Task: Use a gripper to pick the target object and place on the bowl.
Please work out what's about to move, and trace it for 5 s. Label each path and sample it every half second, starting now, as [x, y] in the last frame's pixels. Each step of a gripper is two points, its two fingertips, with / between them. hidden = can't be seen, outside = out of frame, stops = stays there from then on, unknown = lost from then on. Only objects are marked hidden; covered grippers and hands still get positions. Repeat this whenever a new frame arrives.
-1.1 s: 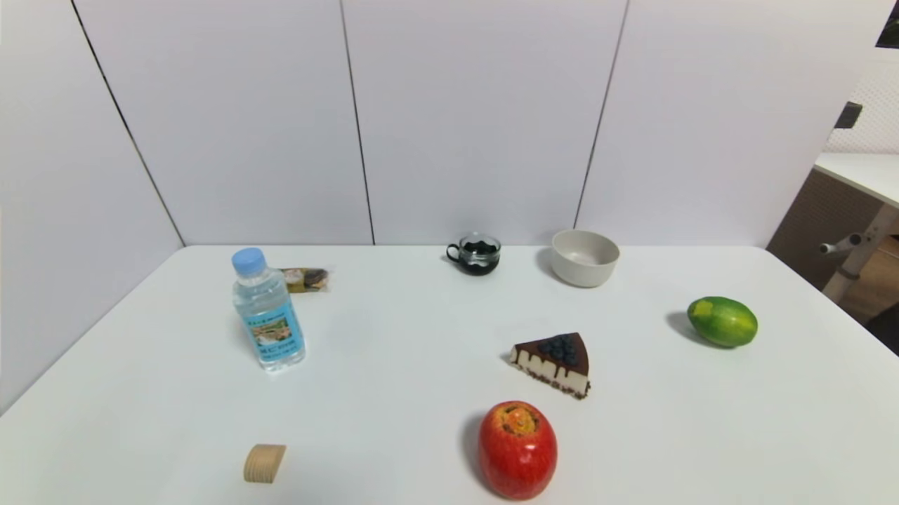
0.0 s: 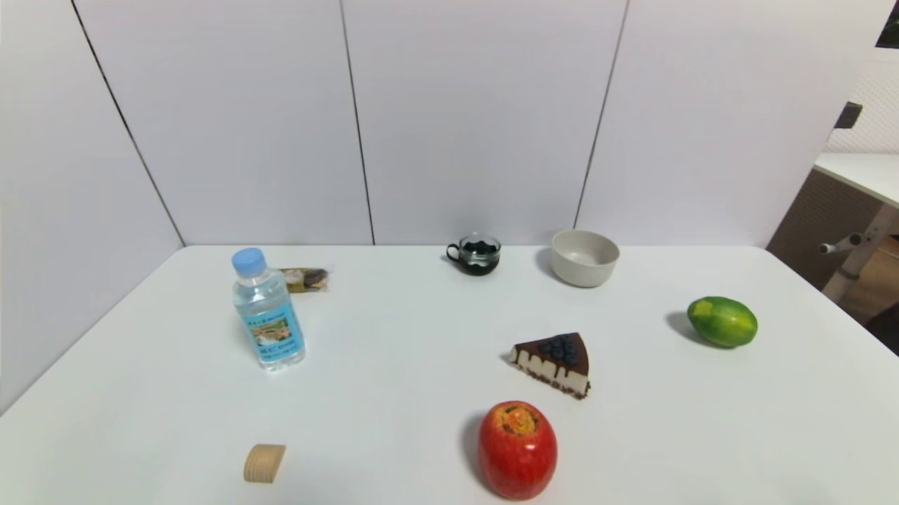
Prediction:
green lime: [722, 321] [722, 321] [722, 321] [722, 321] [722, 321] [722, 321] [722, 321] [722, 320] [722, 319] [721, 315] [705, 283]
black robot gripper: outside outside [777, 55]/[779, 48] [709, 109]/[726, 86] [725, 197]/[749, 152] [749, 274]/[744, 219] [746, 310]/[727, 253] [735, 323]/[714, 271] [723, 331]/[704, 286] [711, 336]/[693, 298] [692, 304]/[681, 266]

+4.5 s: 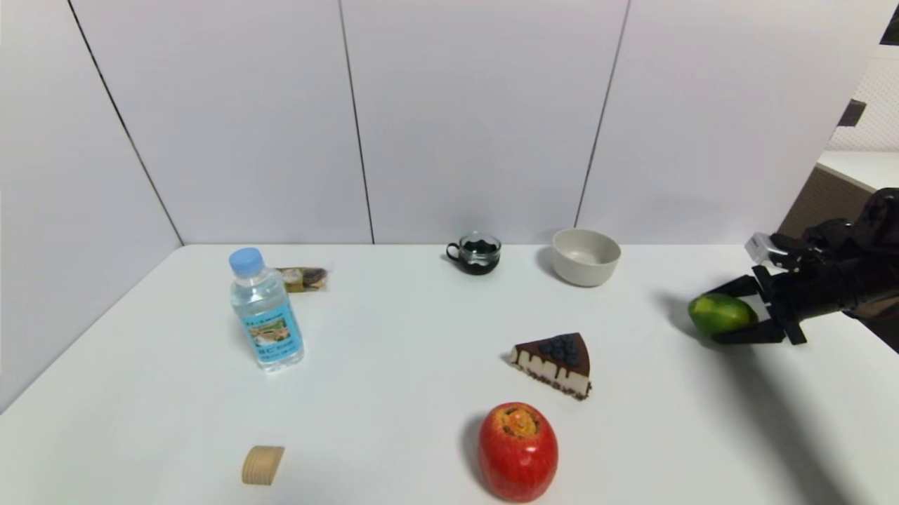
green lime: [722, 317] [706, 285] [690, 254] [664, 236] [630, 228] [596, 219] [590, 234] [585, 249] stops
black robot gripper: [712, 338]/[694, 300] [693, 306]/[682, 269] [675, 275]/[670, 237] [647, 257]/[648, 221] [614, 247]/[618, 214] [581, 238]/[588, 208] [621, 175]/[642, 143] [667, 107]/[702, 73] outside outside outside

